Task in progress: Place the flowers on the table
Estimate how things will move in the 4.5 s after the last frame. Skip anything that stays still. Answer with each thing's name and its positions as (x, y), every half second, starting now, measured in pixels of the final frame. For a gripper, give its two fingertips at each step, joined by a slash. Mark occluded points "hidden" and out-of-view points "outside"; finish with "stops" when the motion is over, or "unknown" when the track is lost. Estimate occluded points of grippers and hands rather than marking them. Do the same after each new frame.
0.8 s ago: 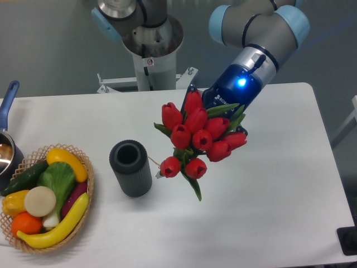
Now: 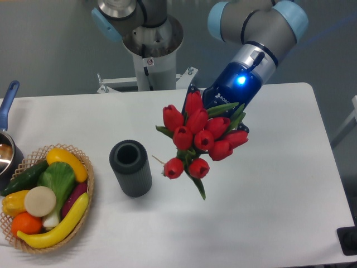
red tulip bouquet: (200, 140) (206, 145) (214, 151) (220, 159) (222, 172) (216, 190) (216, 204) stops
gripper: (194, 155)/(177, 141) (208, 154)/(190, 144) (224, 153)/(207, 147) (235, 155)/(220, 150) (235, 171)/(222, 164) (221, 192)/(209, 184) (233, 192)/(205, 176) (237, 192)/(207, 174) (226, 187)/(199, 165) (242, 179)/(218, 154)

